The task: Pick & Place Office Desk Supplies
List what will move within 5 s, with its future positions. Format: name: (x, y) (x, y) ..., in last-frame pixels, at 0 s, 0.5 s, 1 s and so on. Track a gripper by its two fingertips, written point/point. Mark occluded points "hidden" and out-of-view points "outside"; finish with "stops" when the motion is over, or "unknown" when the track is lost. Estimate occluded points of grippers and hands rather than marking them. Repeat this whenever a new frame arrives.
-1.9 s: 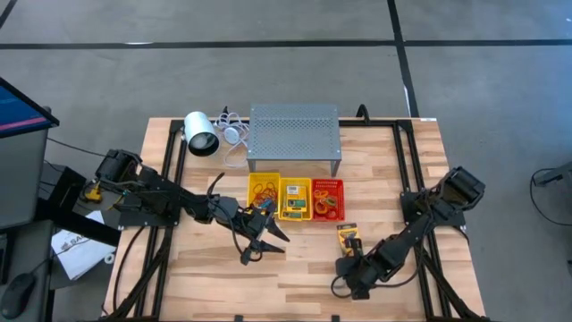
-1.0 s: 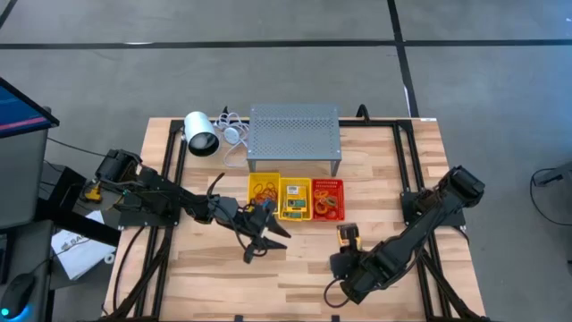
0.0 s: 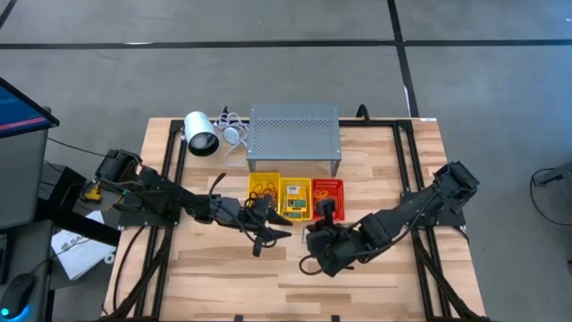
paper clip: (305, 234) (295, 228) (292, 227) (292, 226) (292, 226) (282, 219) (272, 211) (263, 204) (256, 196) hidden hidden
robot's left gripper: (292, 225)/(291, 235) (292, 224)/(292, 233) (293, 222)/(292, 230) (292, 225)/(292, 226) (292, 226)/(292, 226) (292, 226)/(292, 226) (277, 212)/(277, 212) (254, 205)/(254, 205) (254, 195)/(254, 195) (266, 194)/(266, 194) (269, 199)/(269, 199)
robot's right gripper: (308, 226)/(308, 226) (298, 220)/(298, 220) (295, 219)/(295, 219) (294, 219)/(294, 219) (294, 221)/(293, 219) (296, 229)/(295, 212) (322, 234)/(322, 216) (360, 231)/(364, 212) (377, 230)/(381, 213) (377, 234)/(380, 217) (376, 237)/(380, 220)

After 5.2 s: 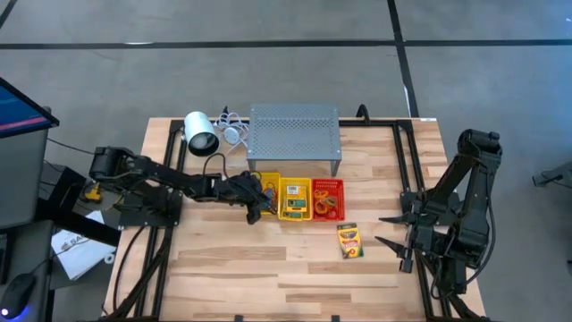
yellow crayon box: (349, 241) (349, 241) (349, 241) (349, 241) (349, 241) (347, 242) (345, 243) (324, 250) (309, 250) stops
robot's left gripper: (268, 199)/(268, 199) (269, 197)/(270, 200) (269, 190)/(272, 200) (272, 193)/(272, 205) (282, 202)/(281, 215) (286, 218)/(283, 230) (285, 233)/(281, 245) (287, 249)/(283, 261) (283, 256)/(279, 268) (290, 257)/(287, 266) (300, 265)/(298, 271)
robot's right gripper: (376, 237)/(380, 220) (376, 237)/(380, 220) (376, 238)/(379, 221) (370, 233)/(374, 217) (354, 234)/(359, 220) (354, 250)/(359, 240) (350, 258)/(356, 248) (325, 272)/(329, 261) (302, 282)/(304, 267) (306, 273)/(309, 259) (323, 264)/(328, 251)

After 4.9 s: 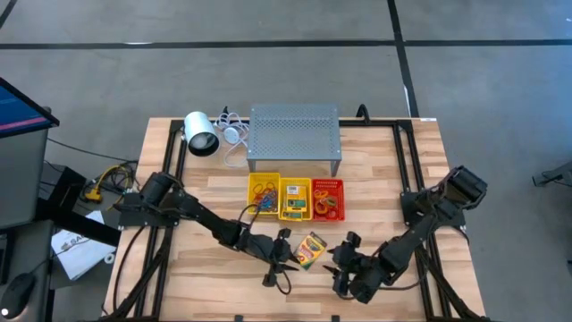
robot's right gripper: (322, 264)/(327, 251) (323, 264)/(328, 250) (324, 263)/(328, 250) (324, 263)/(329, 250) (324, 263)/(329, 250) (328, 257)/(333, 245) (329, 254)/(335, 242) stops

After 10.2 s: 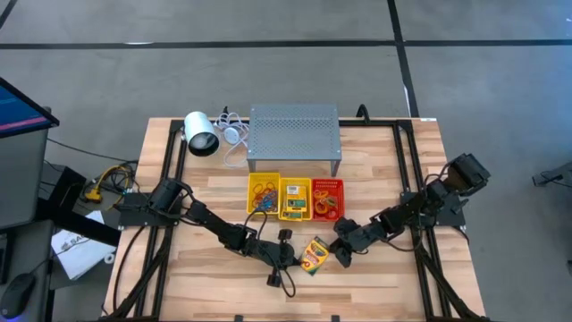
yellow crayon box: (315, 256) (314, 256) (314, 257) (316, 262) (317, 264) (324, 252) (324, 234) (316, 213) (304, 197) (296, 199) (295, 200)
robot's left gripper: (296, 266)/(296, 266) (296, 266)/(296, 266) (297, 266)/(297, 267) (298, 276)/(295, 283) (297, 272)/(292, 284) (296, 273)/(292, 284) (296, 272)/(291, 284) (289, 282)/(284, 294) (287, 286)/(281, 298) (267, 294)/(259, 305) (245, 259)/(236, 271)
robot's right gripper: (329, 252)/(330, 248) (330, 251)/(330, 249) (331, 251)/(331, 251) (331, 252)/(331, 252) (329, 257)/(329, 257) (337, 248)/(337, 248) (335, 237)/(335, 237) (330, 212)/(330, 212) (317, 192)/(317, 192) (307, 188)/(307, 188) (302, 187)/(302, 187)

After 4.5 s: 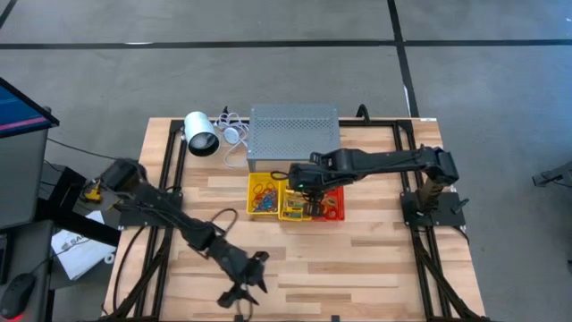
robot's left gripper: (267, 294)/(259, 305) (245, 259)/(236, 271) (242, 243)/(235, 256) (243, 243)/(235, 256) (243, 244)/(236, 256) (243, 244)/(236, 256) (243, 244)/(236, 257) (246, 234)/(240, 246) (233, 223)/(233, 224) (221, 215)/(221, 215) (216, 217)/(216, 217)
robot's right gripper: (307, 188)/(307, 188) (302, 187)/(302, 187) (301, 187)/(301, 187) (301, 187)/(301, 187) (303, 191)/(303, 191) (302, 195)/(302, 193) (301, 200)/(302, 190) (297, 203)/(297, 191) (310, 202)/(310, 201) (342, 204)/(342, 203) (391, 223)/(391, 223)

